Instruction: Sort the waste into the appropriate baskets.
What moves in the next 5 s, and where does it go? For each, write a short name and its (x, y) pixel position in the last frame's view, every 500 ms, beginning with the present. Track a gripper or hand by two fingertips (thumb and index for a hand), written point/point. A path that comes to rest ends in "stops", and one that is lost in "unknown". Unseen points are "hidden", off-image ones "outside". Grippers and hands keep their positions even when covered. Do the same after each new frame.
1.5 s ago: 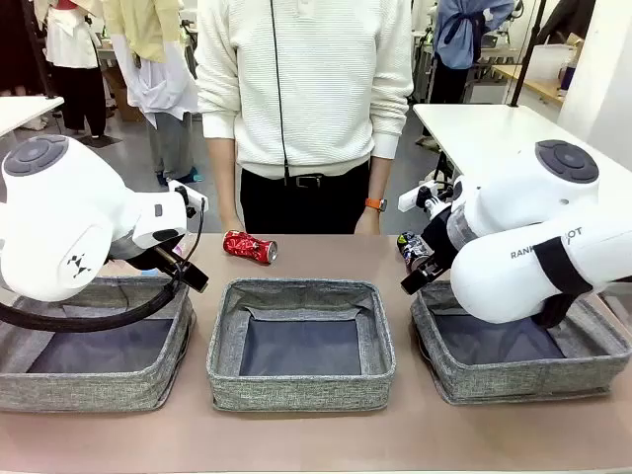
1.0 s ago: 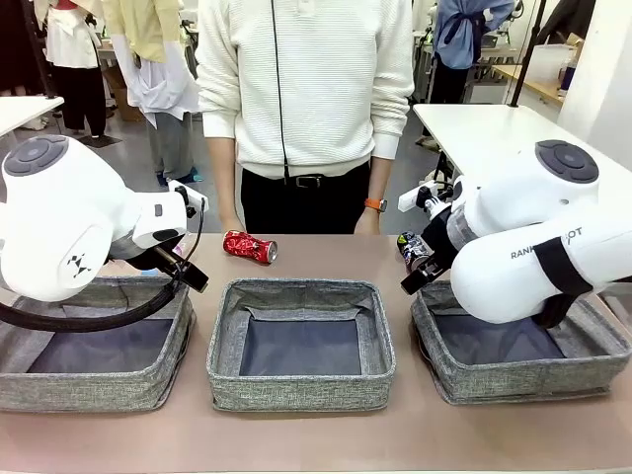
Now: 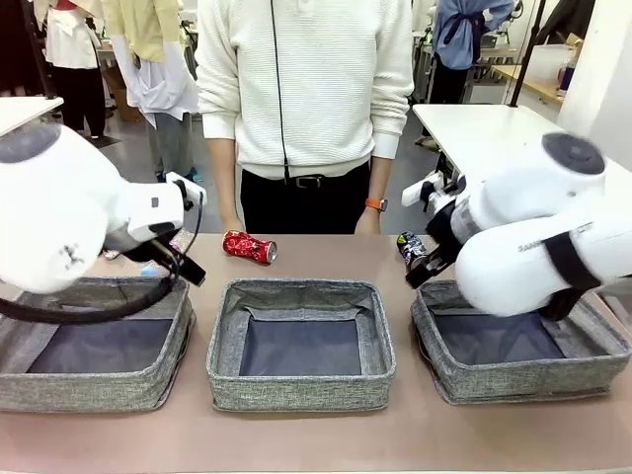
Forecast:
hand on the left: (244, 243)/(236, 257) (244, 243)/(236, 257) (244, 243)/(236, 257) (244, 243)/(236, 257) (244, 243)/(236, 257) (204, 218)/(197, 225) (150, 192)/(136, 193) (160, 213)/(127, 224) stops
robot's left gripper: (199, 280)/(168, 259) (156, 219)/(120, 191) (145, 228)/(121, 215) (12, 236)/(26, 262) outside/(5, 267) outside/(7, 268) outside/(6, 269) outside/(6, 269) (74, 194)/(48, 212) (98, 220)/(62, 227) (103, 225)/(67, 230)
robot's right gripper: (444, 258)/(411, 281) (504, 200)/(460, 221) (503, 252)/(462, 256) (608, 244)/(605, 199) outside stops

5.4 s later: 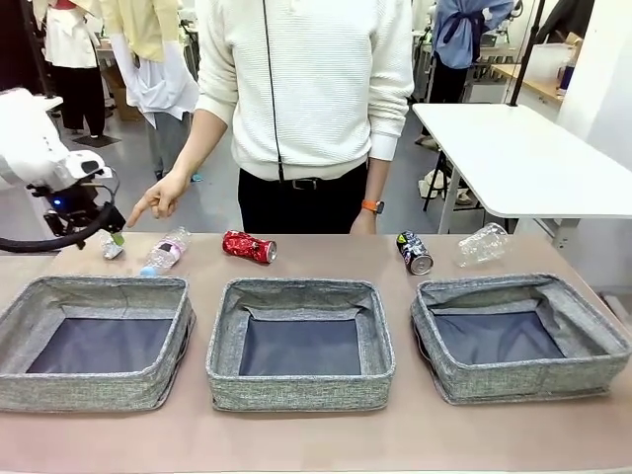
crumpled white paper: (113, 247) (113, 247) (110, 247) (109, 247) (94, 248) (25, 255) (8, 262) (37, 241) (131, 158) (240, 76) (262, 62)
hand on the left: (162, 213)/(128, 226) (163, 214)/(130, 226) (163, 214)/(131, 226) (163, 214)/(130, 226) (173, 217)/(144, 229) (215, 236)/(204, 249) (213, 239)/(207, 254) (210, 239)/(204, 254) (223, 240)/(216, 255) (253, 241)/(246, 256) (260, 240)/(254, 255)
hand on the right: (350, 250)/(357, 264) (350, 250)/(358, 264) (350, 250)/(358, 264) (349, 250)/(357, 264) (345, 250)/(353, 263) (334, 248)/(342, 262) (326, 246)/(334, 260) (324, 247)/(332, 261) (336, 248)/(344, 262) (358, 250)/(365, 264) (364, 251)/(370, 265)
robot's left gripper: (122, 241)/(88, 243) (125, 245)/(98, 245) (123, 245)/(108, 245) (118, 244)/(114, 244) (112, 243)/(109, 243) (46, 244)/(42, 243) (23, 258)/(19, 257) (43, 247)/(39, 247) (165, 152)/(160, 152) (265, 68)/(258, 69) (286, 52)/(279, 52)

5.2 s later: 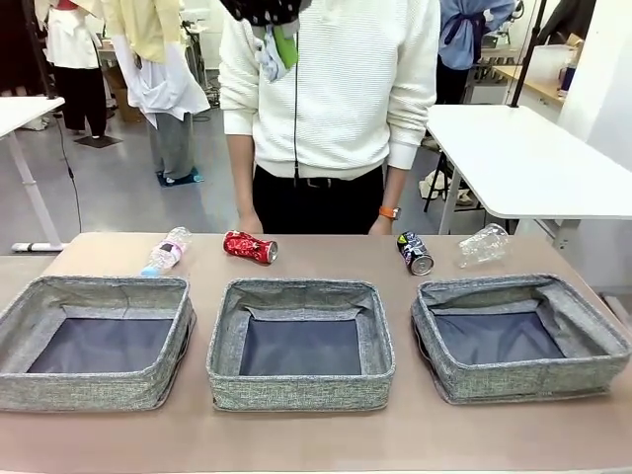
crumpled white paper: (271, 56) (287, 76) (291, 82) (291, 82) (291, 82) (291, 82) (291, 82) (278, 95) (120, 255) (81, 276) (97, 303)
hand on the left: (263, 240)/(257, 255) (251, 241)/(243, 256) (249, 241)/(241, 256) (249, 241)/(241, 256) (239, 239)/(224, 253) (213, 235)/(182, 246) (187, 231)/(140, 239) (177, 229)/(124, 236) (178, 230)/(126, 237) stops
hand on the right: (366, 252)/(372, 266) (356, 253)/(362, 267) stops
robot's left gripper: (289, 66)/(283, 66) (304, 88)/(298, 88) (307, 90)/(300, 90) (307, 90)/(301, 90) (307, 90)/(301, 90) (307, 90)/(301, 90) (307, 90)/(301, 90) (291, 105)/(285, 105) (140, 244)/(135, 244) (92, 272)/(86, 272) (120, 266)/(71, 271)

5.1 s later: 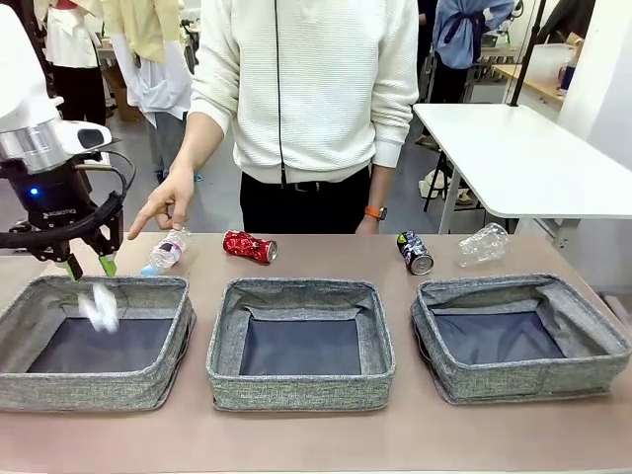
crumpled white paper: (100, 308) (111, 321) (121, 312) stops
hand on the left: (178, 228)/(129, 238) (179, 229)/(131, 239) (199, 216)/(165, 225) (229, 215)/(218, 224) (226, 239)/(219, 254) (224, 240)/(217, 255) (231, 240)/(224, 255) (241, 241)/(233, 256) stops
hand on the right: (354, 252)/(359, 266) (354, 251)/(359, 265) (351, 251)/(357, 265) (340, 249)/(347, 263) (328, 246)/(336, 260) (330, 246)/(338, 260) (349, 230)/(358, 242) (392, 197)/(405, 206) (430, 199)/(459, 213) stops
robot's left gripper: (119, 266)/(72, 271) (126, 258)/(72, 265) (131, 186)/(99, 218) (24, 160)/(49, 217) (29, 157)/(51, 213) stops
robot's right gripper: outside outside outside outside outside outside outside outside outside (615, 248)/(604, 203) (556, 244)/(528, 244)

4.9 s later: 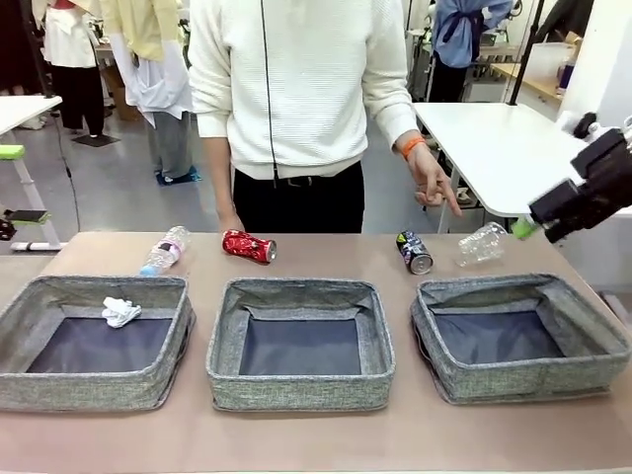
clear plastic cup: (484, 246) (484, 246) (484, 246) (484, 246) (484, 246) (484, 246) (484, 246) (484, 248) (484, 250) (484, 251) (502, 244)
robot's right gripper: (553, 239)/(521, 232) (625, 285)/outside (625, 284)/outside (521, 211)/(549, 246) (495, 212)/(518, 243) (496, 216)/(517, 245) (479, 223)/(498, 249) (479, 234)/(496, 260) (481, 244)/(490, 258) (482, 246)/(489, 258) (493, 254)/(494, 255)

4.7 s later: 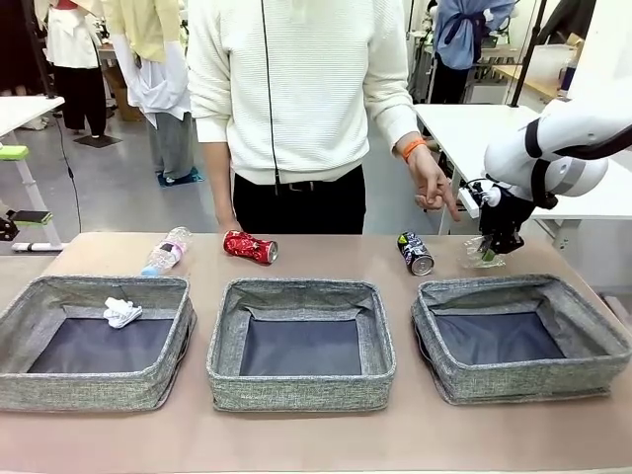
clear plastic cup: (484, 251) (514, 239) (544, 231) (570, 237) (576, 229) (495, 174) (408, 132) (366, 107) (327, 96) (287, 89) (269, 87)
hand on the left: (242, 241)/(235, 256) (242, 241)/(236, 256) (241, 242)/(234, 257) (229, 241)/(223, 256) (221, 241)/(215, 256) (227, 241)/(221, 256) (248, 241)/(241, 256) stops
hand on the right: (431, 203)/(459, 220) (428, 203)/(457, 220) (417, 207)/(444, 223) (372, 229)/(389, 244) (338, 246)/(346, 260) (343, 246)/(351, 260) (355, 250)/(362, 263) stops
robot's right gripper: (485, 249)/(490, 256) (497, 258)/(497, 258) (563, 222)/(563, 222) (604, 247)/(604, 248) (583, 237)/(583, 238) (494, 174)/(493, 174) (406, 140)/(405, 140) (359, 111)/(358, 111) (330, 109)/(329, 110) (274, 76)/(273, 76) (271, 87)/(271, 87)

